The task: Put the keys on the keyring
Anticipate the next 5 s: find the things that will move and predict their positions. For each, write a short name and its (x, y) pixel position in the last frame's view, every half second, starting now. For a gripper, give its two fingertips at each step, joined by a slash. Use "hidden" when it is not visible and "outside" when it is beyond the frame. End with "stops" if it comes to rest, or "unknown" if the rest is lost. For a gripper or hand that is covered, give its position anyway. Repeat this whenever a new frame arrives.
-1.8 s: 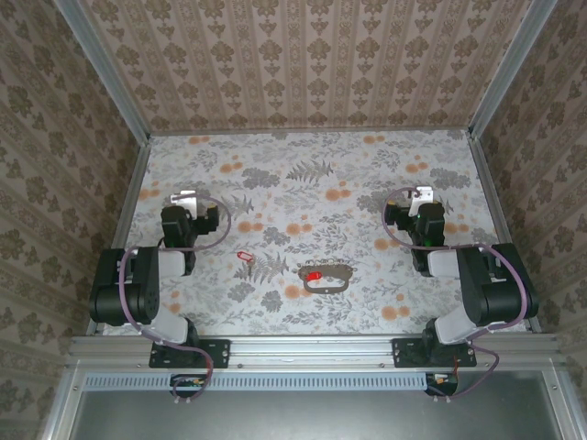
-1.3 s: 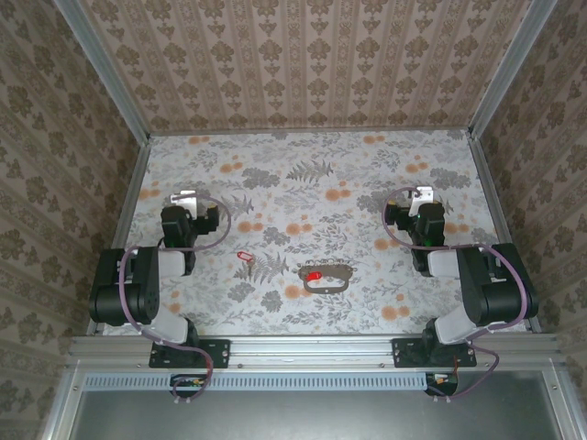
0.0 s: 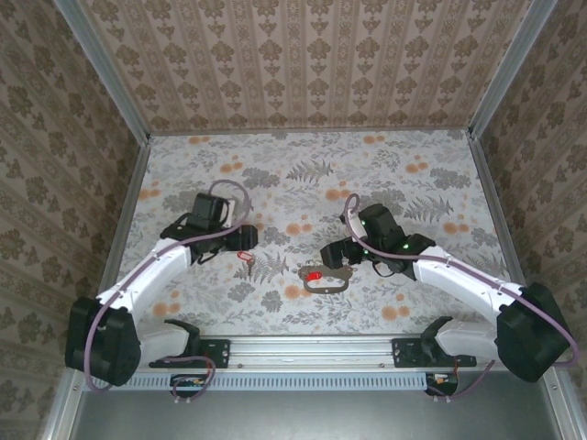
key with red tag: (247, 260) (247, 260) (247, 260) hidden hidden hidden (260, 258) (271, 258) stops
robot's left gripper: (229, 237)/(253, 237) (265, 250)/(283, 254) (243, 247)/(259, 246) (241, 255)/(254, 255) (243, 261)/(257, 261) (242, 263)/(257, 262) (264, 251)/(279, 250) (297, 238)/(310, 238) (271, 246)/(286, 250) (272, 254)/(281, 258) (276, 259)/(276, 259)
robot's right gripper: (324, 253)/(350, 243) (337, 266)/(360, 261) (341, 267)/(362, 264) (342, 261)/(364, 257) (347, 255)/(370, 251) (350, 252)/(374, 249) (354, 249)/(377, 246) stops

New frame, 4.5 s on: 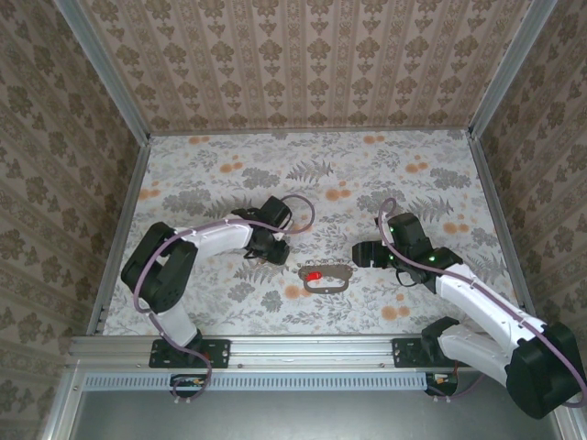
key with red tag: (271, 258) (271, 258) (297, 248) (319, 240) stops
robot's left gripper: (272, 254)/(281, 258) (276, 259)/(276, 259) (309, 228)/(309, 228) (319, 235)/(327, 240) (297, 237)/(309, 244) (293, 234)/(306, 240) (291, 233)/(303, 239) stops
robot's right gripper: (356, 251)/(380, 249) (356, 251)/(380, 249) (357, 255)/(381, 253) (357, 256)/(380, 255) (359, 267)/(376, 267) (353, 266)/(366, 267) (353, 267)/(363, 268) (352, 268)/(360, 269) (349, 267)/(360, 269) (348, 267)/(356, 269) (345, 264)/(352, 266)

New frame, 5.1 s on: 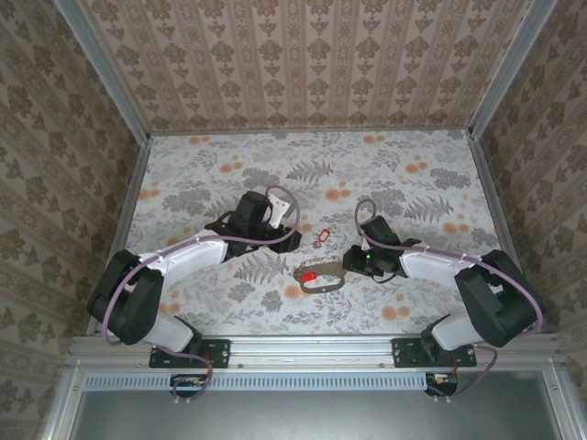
metal keyring holder with red tag: (321, 276) (316, 277) (311, 277) (309, 278) (309, 278) (290, 288) (279, 296) stops
robot's left gripper: (287, 232)/(299, 238) (282, 233)/(293, 238) (290, 247)/(300, 253) (274, 244)/(284, 246) (272, 237)/(282, 240) (269, 235)/(279, 237) (263, 235)/(273, 237) stops
robot's right gripper: (344, 264)/(351, 266) (326, 259)/(334, 259) (337, 271)/(352, 268) (330, 270)/(344, 260) (325, 270)/(338, 260) (305, 278)/(315, 270) (305, 283)/(315, 274) (308, 294)/(314, 283) (308, 292)/(310, 287) (308, 293)/(308, 291) (304, 297)/(307, 288)

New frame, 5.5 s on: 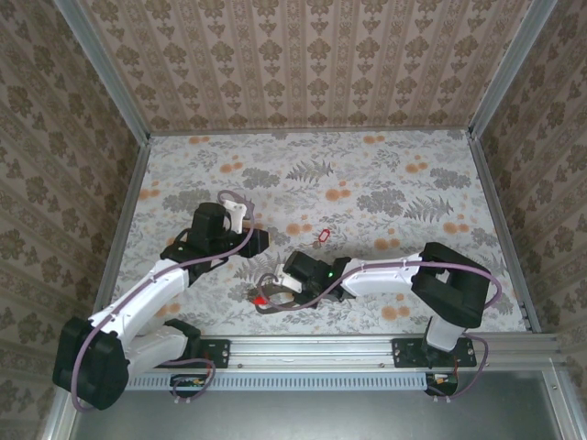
robot's right gripper: (297, 292)/(299, 288) (296, 287)/(297, 286) (294, 291)/(297, 283) (295, 290)/(298, 281) (292, 281)/(296, 272) (291, 275)/(294, 268) (292, 275)/(293, 274) (298, 281)/(299, 280) (299, 285)/(300, 284) (305, 283)/(313, 274) (307, 294)/(315, 282)

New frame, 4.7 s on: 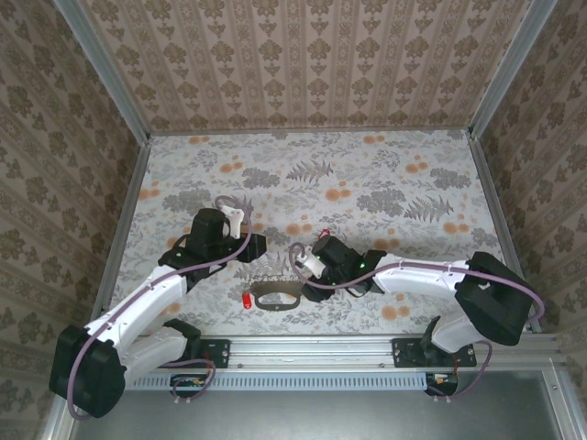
metal keyring holder with red tag: (274, 293) (274, 293) (274, 293) (274, 294) (274, 294) (277, 291) (284, 280) (292, 269) (294, 265) (287, 270) (286, 276)
robot's left gripper: (258, 240)/(266, 241) (258, 240)/(266, 241) (258, 240)/(266, 241) (258, 240)/(266, 241) (258, 240)/(266, 241) (258, 240)/(266, 241) (258, 234)/(263, 236) (275, 247)/(279, 257) (279, 248)/(282, 259) (282, 243)/(285, 254) (283, 250)/(283, 250)
robot's right gripper: (305, 289)/(313, 278) (305, 292)/(311, 281) (305, 290)/(308, 284) (303, 288)/(306, 283) (304, 288)/(306, 284) (305, 286)/(305, 285) (297, 261)/(297, 260) (289, 241)/(289, 241) (285, 243)/(285, 243) stops

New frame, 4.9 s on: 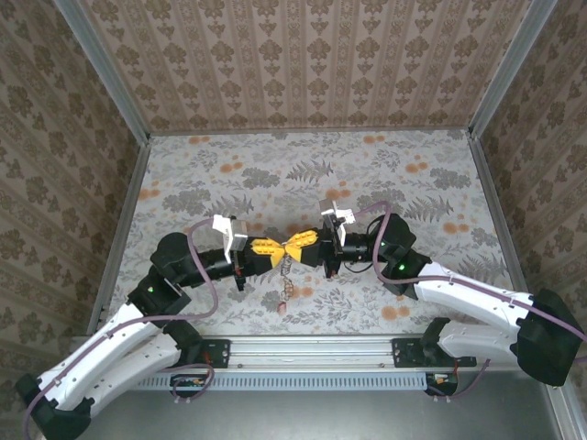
metal keyring holder with red tag: (285, 277) (288, 272) (290, 259) (296, 274) (298, 284) (301, 294) (299, 298) (299, 290) stops
robot's left gripper: (283, 249)/(283, 250) (283, 253)/(283, 253) (286, 257)/(286, 257) (291, 267)/(291, 267) (292, 276)/(292, 276) (293, 277)/(293, 277) (293, 280)/(293, 280) (294, 264)/(296, 281) (297, 264)/(298, 271) (297, 268)/(297, 268) (292, 269)/(292, 269)
robot's right gripper: (286, 248)/(286, 247) (287, 252)/(287, 251) (293, 262)/(293, 256) (311, 267)/(313, 253) (305, 279)/(306, 265) (298, 283)/(299, 273) (298, 280)/(298, 279) (299, 273)/(299, 272) (298, 269)/(298, 268) (298, 269)/(298, 267) (313, 279)/(319, 256)

